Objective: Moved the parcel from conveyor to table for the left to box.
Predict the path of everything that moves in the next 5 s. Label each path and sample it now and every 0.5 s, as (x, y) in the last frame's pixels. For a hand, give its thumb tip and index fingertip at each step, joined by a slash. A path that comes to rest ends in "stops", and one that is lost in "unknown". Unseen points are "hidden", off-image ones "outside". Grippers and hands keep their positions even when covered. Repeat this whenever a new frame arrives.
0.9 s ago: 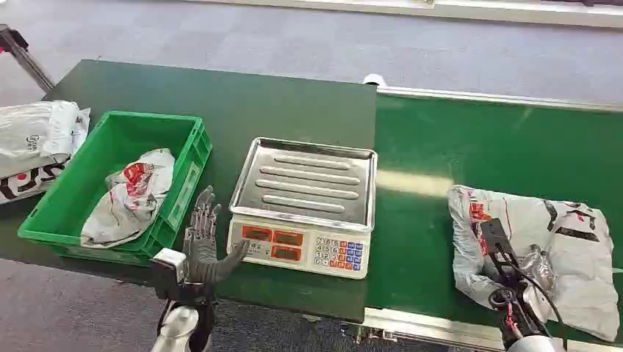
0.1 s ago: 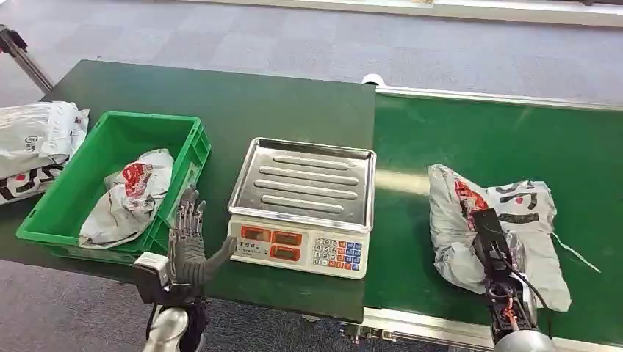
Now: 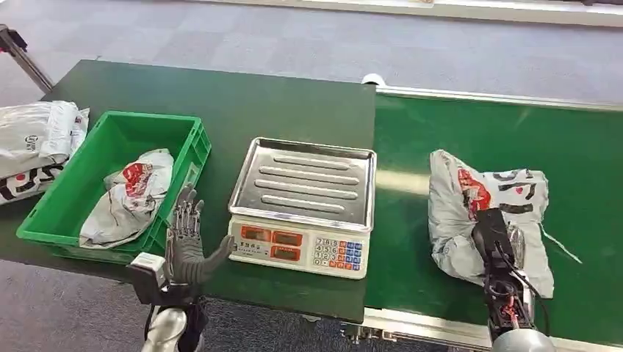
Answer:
white plastic parcel with black SF logo: (489, 224) (528, 165) (405, 137) (330, 160) (316, 170) (312, 173) (309, 176) (309, 176) (309, 176) (317, 174) (328, 176)
left robot hand: (231, 237)/(201, 201) (227, 231)/(199, 195) (218, 226)/(185, 188) (211, 228)/(174, 184) (210, 228)/(172, 183) (210, 227)/(172, 183) (210, 227)/(172, 182) (229, 225)/(195, 183) (263, 229)/(230, 187) (289, 219)/(270, 167) (307, 212)/(297, 172)
right robot hand: (481, 222)/(501, 216) (505, 195)/(535, 188) (399, 173)/(406, 154) (327, 185)/(324, 164) (310, 192)/(308, 160) (302, 197)/(303, 151) (294, 201)/(298, 141) (350, 205)/(403, 160) (406, 211)/(495, 183) (418, 216)/(509, 193) (427, 219)/(519, 199)

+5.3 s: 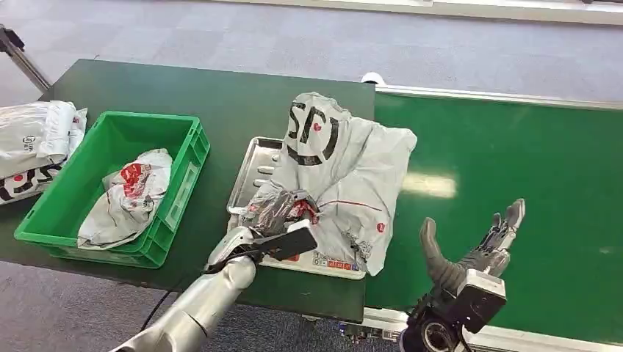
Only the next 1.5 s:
white plastic parcel with black SF logo: (336, 181) (333, 175) (282, 136) (185, 137)
left robot hand: (311, 211)/(301, 195) (284, 183)/(268, 173) (238, 174)/(224, 161) (169, 169)/(155, 159)

